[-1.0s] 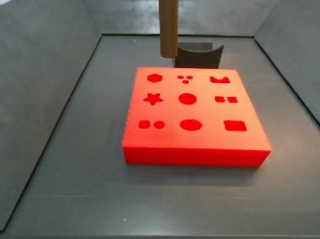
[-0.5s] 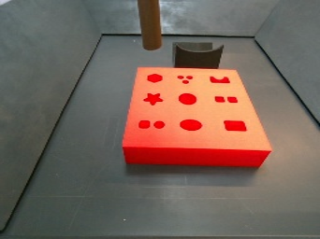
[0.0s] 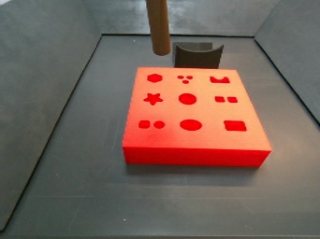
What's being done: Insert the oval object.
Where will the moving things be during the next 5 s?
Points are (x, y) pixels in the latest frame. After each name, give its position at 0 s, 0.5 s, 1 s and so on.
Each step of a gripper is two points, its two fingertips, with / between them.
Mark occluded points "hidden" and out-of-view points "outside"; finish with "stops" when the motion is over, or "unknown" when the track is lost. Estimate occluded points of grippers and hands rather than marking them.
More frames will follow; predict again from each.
brown oval peg: (158, 25) (158, 27) (160, 30) (165, 35) (169, 39) (168, 42) (167, 44) (172, 44) (177, 43) (181, 43) (185, 43)
gripper: outside outside outside outside outside/(151, 10) (165, 9)/(148, 21) (171, 8)/(146, 19) (178, 8)/(147, 15) (190, 6)/(158, 10) (196, 6)/(165, 6) (201, 8)/(173, 3)

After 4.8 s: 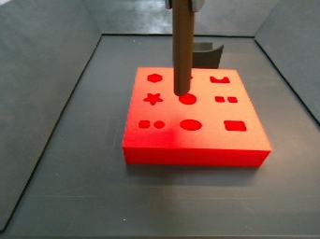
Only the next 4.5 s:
brown oval peg: (183, 42) (187, 45) (193, 48) (199, 51) (208, 54) (219, 59) (208, 68) (203, 78) (195, 86) (190, 94)
gripper: (199, 7)/(169, 4) (201, 14)/(177, 7) (199, 24)/(185, 13) (195, 36)/(189, 23) (214, 38)/(211, 24) (223, 48)/(219, 35) (213, 56)/(210, 42) (207, 67)/(205, 52) (205, 70)/(203, 55) (191, 78)/(191, 63)

